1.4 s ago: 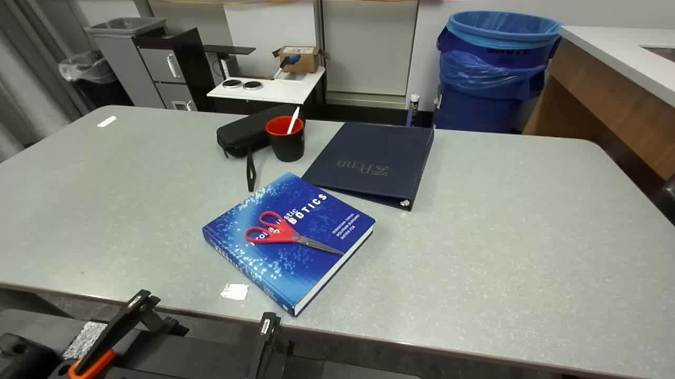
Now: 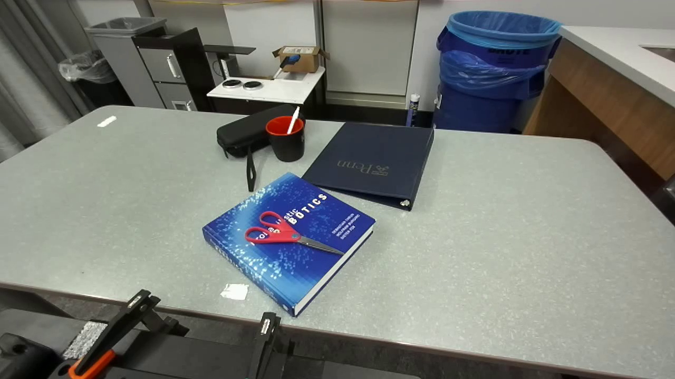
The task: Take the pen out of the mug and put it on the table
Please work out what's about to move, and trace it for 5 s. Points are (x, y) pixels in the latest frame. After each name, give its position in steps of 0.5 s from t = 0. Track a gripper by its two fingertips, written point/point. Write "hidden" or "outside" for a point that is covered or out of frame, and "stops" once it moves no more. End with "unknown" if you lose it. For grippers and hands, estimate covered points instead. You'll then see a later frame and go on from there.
white pen: (290, 131) (290, 131) (290, 131) (290, 131) (290, 131) (290, 131) (290, 131) (290, 131) (290, 131) (290, 125) (285, 103)
gripper: outside outside outside (305, 73)/(270, 69) (306, 92)/(277, 89) (305, 100)/(277, 96) (304, 117)/(279, 111) (310, 114)/(286, 107) (307, 117)/(295, 113) (304, 115)/(303, 115) (303, 74)/(301, 74)

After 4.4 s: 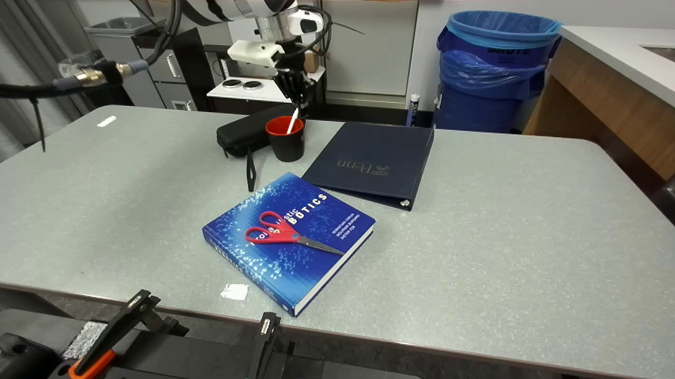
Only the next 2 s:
white pen: (290, 131) (291, 101) (250, 129) (209, 161) (207, 183)
gripper: (304, 116)/(303, 116) (307, 85)/(305, 84) (257, 84)/(255, 84) (221, 146)/(219, 146) (217, 165)/(215, 166)

